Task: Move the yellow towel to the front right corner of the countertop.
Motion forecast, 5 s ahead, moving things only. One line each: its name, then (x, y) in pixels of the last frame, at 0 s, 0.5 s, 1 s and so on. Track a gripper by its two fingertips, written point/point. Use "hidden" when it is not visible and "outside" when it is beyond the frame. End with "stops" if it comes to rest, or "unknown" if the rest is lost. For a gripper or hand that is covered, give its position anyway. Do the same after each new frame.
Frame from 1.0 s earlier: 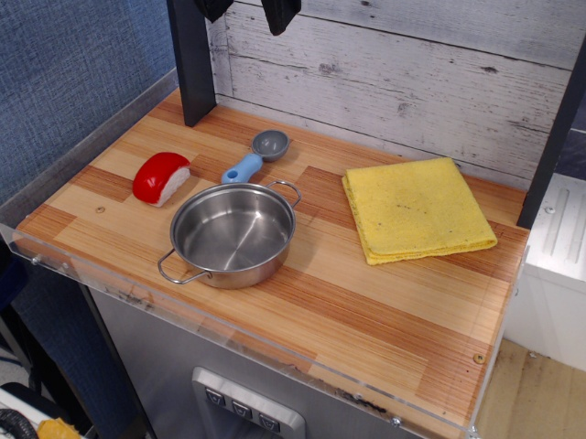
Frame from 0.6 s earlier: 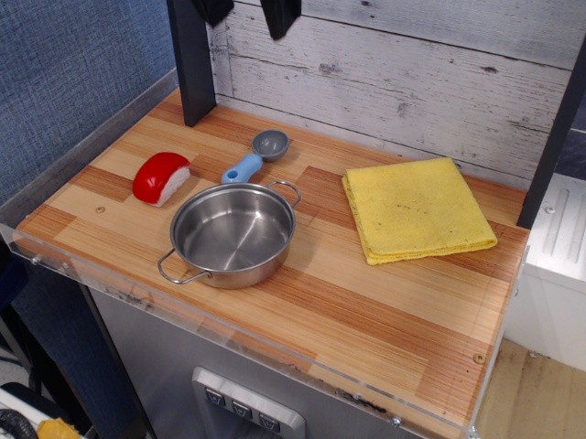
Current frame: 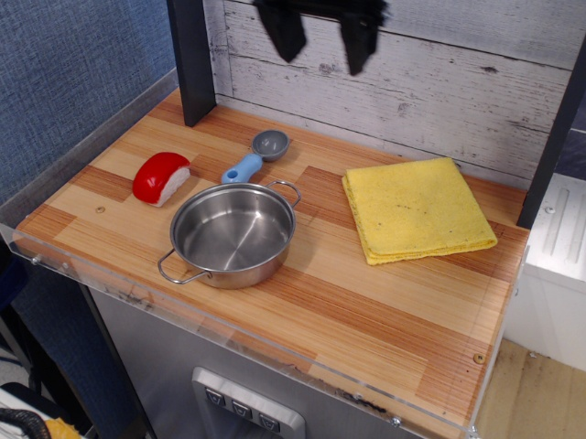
yellow towel: (416, 210) (416, 210) (416, 210) (416, 210) (420, 211) (419, 214) (417, 228) (418, 281) (398, 340) (379, 338) (381, 330)
black robot gripper: (288, 61)/(354, 74) (350, 126)/(413, 146) (381, 160)/(436, 185) (389, 189)/(442, 216) (401, 202)/(451, 232) (399, 207)/(449, 238) (396, 220)/(446, 254) (399, 268)/(449, 312) (378, 327)/(425, 383) (355, 324)/(404, 379) (363, 297)/(418, 349)

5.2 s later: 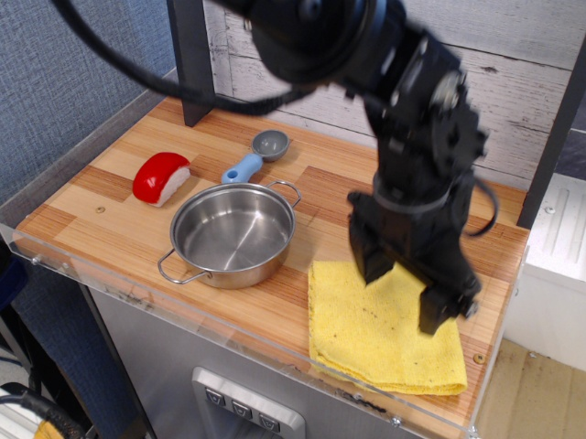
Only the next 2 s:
black robot gripper: (369, 284)/(428, 334) (395, 210)/(464, 261) (400, 180)/(473, 230) stops

